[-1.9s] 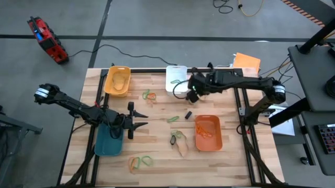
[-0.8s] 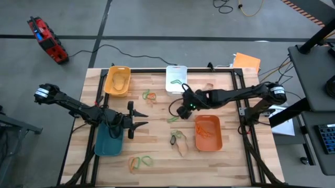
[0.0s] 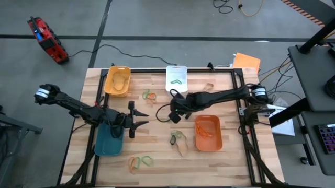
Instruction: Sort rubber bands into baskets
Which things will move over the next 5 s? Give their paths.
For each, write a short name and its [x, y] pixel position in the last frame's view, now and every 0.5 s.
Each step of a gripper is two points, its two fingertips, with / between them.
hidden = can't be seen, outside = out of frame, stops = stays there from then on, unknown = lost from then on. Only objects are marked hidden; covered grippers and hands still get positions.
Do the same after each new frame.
robot's right gripper: [178, 109]/[178, 109] [181, 108]/[181, 108] [188, 103]/[188, 103] [197, 95]/[197, 95] [190, 98]/[190, 98] [186, 99]/[191, 97] [185, 100]/[191, 98] [184, 100]/[190, 98] [186, 100]/[188, 99] [189, 101]/[189, 101] [175, 113]/[175, 113]

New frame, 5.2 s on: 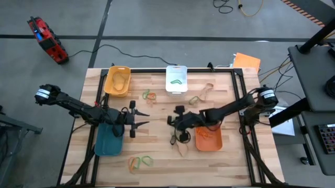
black rubber band: [169, 120] [163, 120] [161, 116] [161, 116] [162, 117] [161, 115] [159, 113] [157, 112] [153, 116] hidden hidden
robot's left gripper: [150, 117]/[150, 122] [153, 120]/[153, 125] [156, 113]/[157, 118] [163, 115]/[164, 119] [163, 117]/[164, 117] [163, 115]/[163, 115] [159, 112]/[159, 112] [158, 111]/[158, 111] [156, 115]/[156, 115] [117, 128]/[117, 128] [107, 126]/[109, 128]
robot's right gripper: [168, 124]/[168, 124] [162, 123]/[162, 123] [159, 119]/[159, 119] [159, 120]/[159, 120] [160, 120]/[160, 120] [160, 121]/[160, 118] [161, 122]/[161, 116] [158, 121]/[159, 113] [161, 120]/[162, 112] stops

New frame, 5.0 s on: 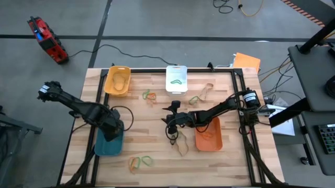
robot's left gripper: [107, 126]/[109, 128] [133, 121]/[134, 126] [148, 126]/[148, 131] [146, 119]/[146, 125] [140, 107]/[141, 113] [139, 106]/[141, 112] [140, 106]/[141, 112] [141, 107]/[143, 113] stops
robot's right gripper: [161, 119]/[162, 109] [160, 117]/[162, 108] [162, 118]/[162, 110] [175, 120]/[174, 113] [175, 119]/[174, 111] [171, 123]/[171, 116] [173, 124]/[173, 117] [173, 123]/[172, 118] [172, 120]/[172, 120] [168, 118]/[168, 118] [164, 96]/[164, 96]

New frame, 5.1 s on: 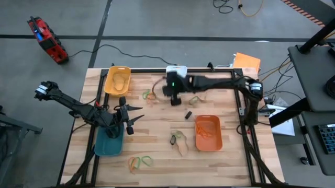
robot's left gripper: [143, 108]/[144, 114] [143, 108]/[144, 114] [143, 108]/[144, 114] [143, 108]/[144, 114] [144, 109]/[146, 115] [147, 111]/[149, 117] [148, 108]/[150, 114] [146, 129]/[146, 134] [150, 131]/[149, 136] [164, 133]/[163, 139] [176, 141]/[174, 146]
robot's right gripper: [166, 89]/[165, 89] [179, 67]/[179, 67] [175, 69]/[175, 69] [174, 77]/[175, 73] [171, 105]/[171, 101] [178, 124]/[177, 120] [183, 118]/[183, 114] [183, 117]/[183, 113] [183, 119]/[183, 115] [188, 127]/[188, 124] [193, 132]/[193, 130]

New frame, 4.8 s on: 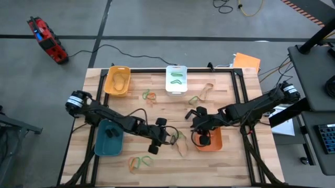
large tan rubber band: [181, 145] [181, 145] [181, 145] [181, 143] [178, 140] [174, 137] hidden hidden hidden [118, 81] [119, 81]
light green rubber band: [176, 134] [176, 134] hidden hidden hidden hidden hidden [173, 128] stops
robot's left gripper: [170, 136]/[169, 142] [179, 145]/[177, 150] [180, 145]/[178, 150] [180, 144]/[179, 147] [178, 144]/[178, 144] [171, 130]/[171, 130] [142, 90]/[142, 90] [117, 70]/[117, 70] stops
robot's right gripper: [191, 130]/[191, 128] [196, 136]/[196, 134] [197, 136]/[197, 134] [197, 135]/[197, 133] [196, 133]/[196, 131] [195, 128]/[195, 126] [194, 125]/[194, 123] [193, 123]/[194, 120] stops

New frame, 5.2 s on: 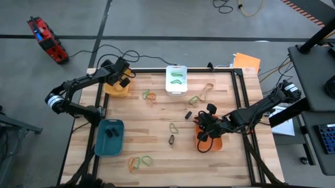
robot's left gripper: [117, 72]/[117, 72] [116, 69]/[119, 72] [141, 86]/[142, 89] [149, 108]/[150, 111] [148, 119]/[149, 123] [146, 113]/[147, 117] [140, 102]/[142, 106] [134, 96]/[136, 99] stops
robot's right gripper: [193, 121]/[194, 119] [193, 121]/[194, 119] [190, 120]/[190, 118] [186, 120]/[187, 118] [181, 114]/[182, 112] [190, 95]/[191, 94] [187, 99]/[188, 98] [187, 105]/[188, 104] stops

